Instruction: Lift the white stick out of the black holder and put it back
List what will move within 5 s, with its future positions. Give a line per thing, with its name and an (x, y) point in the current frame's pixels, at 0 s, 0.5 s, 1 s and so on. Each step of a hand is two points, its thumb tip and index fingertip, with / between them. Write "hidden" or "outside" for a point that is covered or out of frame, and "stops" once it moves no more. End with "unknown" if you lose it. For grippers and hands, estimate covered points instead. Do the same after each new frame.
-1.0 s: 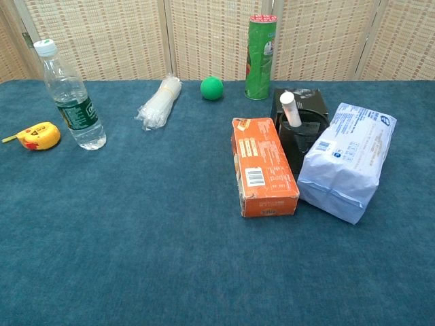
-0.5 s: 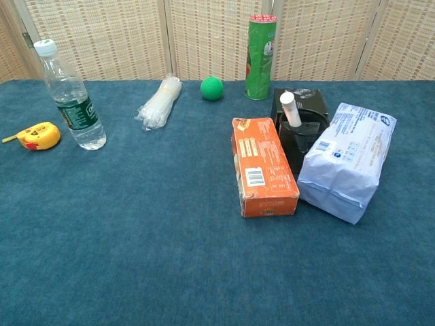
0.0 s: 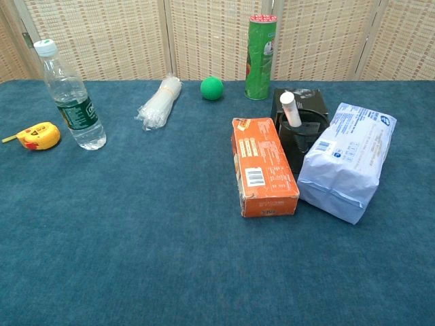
clear test tube with white top: (296, 128) (296, 128) (296, 128) (296, 128) (296, 128) (297, 117) (308, 84) (327, 38) (340, 21) (346, 38) (338, 34)
right robot hand: outside (328, 123)/(307, 83) (309, 125)/(295, 99) (304, 126)/(296, 107) (297, 128)/(292, 104) (297, 117)/(293, 98) (310, 83)/(306, 72) (344, 31)/(338, 25) (369, 7)/(360, 4) (361, 18)/(355, 10) (358, 10)/(352, 4)

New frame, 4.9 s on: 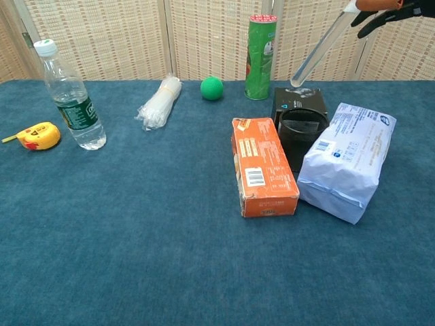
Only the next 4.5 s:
clear test tube with white top: (335, 31) (347, 46) (343, 42) (333, 38) (326, 36) (341, 54) (324, 59) (307, 85) (302, 107) (302, 130)
right robot hand: (358, 4)/(352, 0) (356, 31)/(351, 22) (352, 27)/(346, 18) (347, 18)/(341, 9) (347, 8)/(341, 2) (347, 44)/(341, 35) (326, 54)/(322, 46) (308, 82)/(304, 73) (306, 101)/(300, 81) (316, 109)/(304, 49)

